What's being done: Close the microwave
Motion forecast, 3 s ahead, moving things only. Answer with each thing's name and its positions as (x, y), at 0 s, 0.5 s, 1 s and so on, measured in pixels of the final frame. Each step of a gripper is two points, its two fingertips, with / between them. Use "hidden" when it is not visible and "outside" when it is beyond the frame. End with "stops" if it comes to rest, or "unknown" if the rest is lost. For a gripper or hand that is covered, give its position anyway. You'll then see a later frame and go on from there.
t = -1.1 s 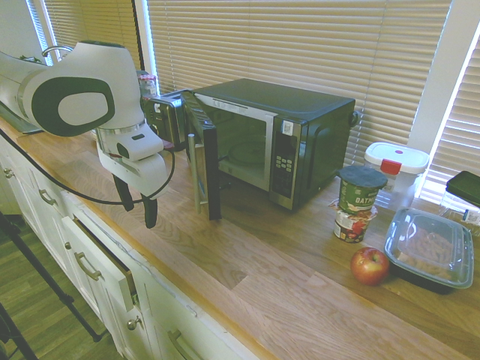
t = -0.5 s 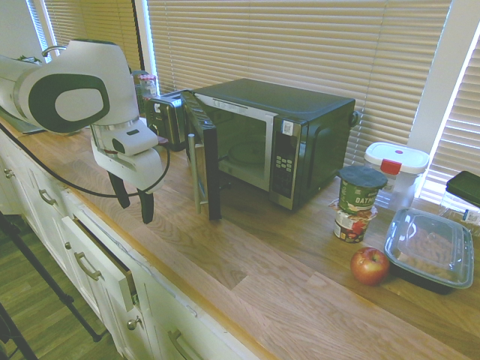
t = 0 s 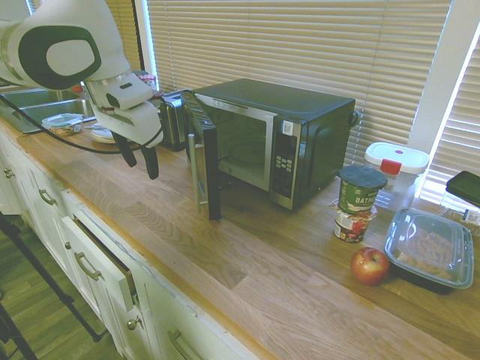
black microwave door: (200, 152) (200, 152) (204, 152) (218, 148) (227, 144) stops
gripper: (153, 177)/(134, 166) (169, 145)/(150, 136) (190, 140)/(174, 129) (221, 134)/(206, 123) (231, 132)/(214, 122) (234, 126)/(216, 117) (210, 148)/(188, 137)

